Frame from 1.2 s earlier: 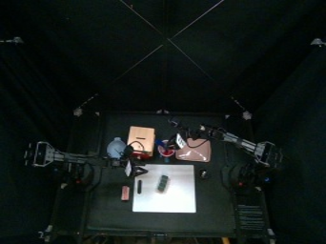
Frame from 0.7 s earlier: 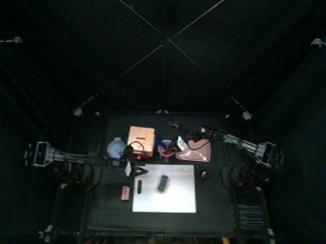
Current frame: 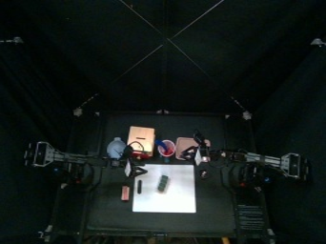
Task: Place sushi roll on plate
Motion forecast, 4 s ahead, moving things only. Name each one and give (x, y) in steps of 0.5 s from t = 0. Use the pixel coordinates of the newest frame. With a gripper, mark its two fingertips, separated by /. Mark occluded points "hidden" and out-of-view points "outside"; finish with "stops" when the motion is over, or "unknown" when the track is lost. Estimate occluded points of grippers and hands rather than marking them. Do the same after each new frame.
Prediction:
green sushi roll: (163, 184) (163, 184) (163, 184) (163, 184) (163, 184) (163, 184) (163, 184) (166, 182) (180, 175)
left gripper: (148, 172)/(145, 165) (147, 172)/(145, 165) (145, 175)/(143, 167) (143, 176)/(140, 169) (141, 175)/(137, 169) stops
right gripper: (180, 157)/(180, 154) (181, 170)/(182, 169) (172, 179)/(173, 178) (168, 181)/(169, 178) (162, 181)/(162, 177) (159, 186)/(161, 179) (158, 187)/(161, 180) (162, 186)/(163, 179) (177, 180)/(177, 173)

